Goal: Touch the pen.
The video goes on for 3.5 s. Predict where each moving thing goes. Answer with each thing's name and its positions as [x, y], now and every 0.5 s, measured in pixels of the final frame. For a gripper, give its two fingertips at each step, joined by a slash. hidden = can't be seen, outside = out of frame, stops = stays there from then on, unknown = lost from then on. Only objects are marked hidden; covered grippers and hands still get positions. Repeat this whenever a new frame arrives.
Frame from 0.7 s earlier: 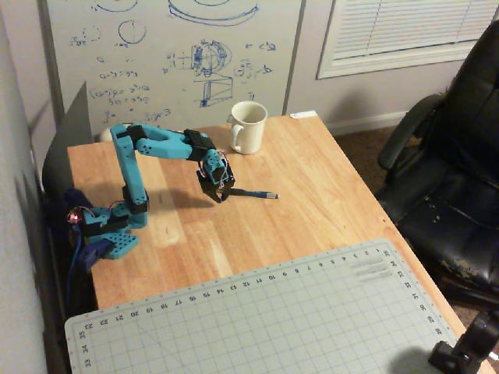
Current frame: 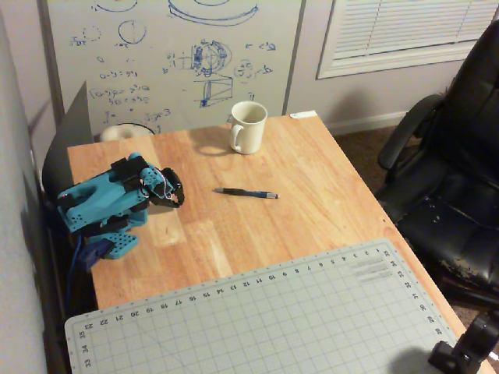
black robot gripper: [176, 207]/[180, 205] [181, 195]/[185, 192] [191, 185]/[195, 182] [221, 183]/[225, 180] [239, 185]/[243, 183] [239, 191]/[243, 189] stops

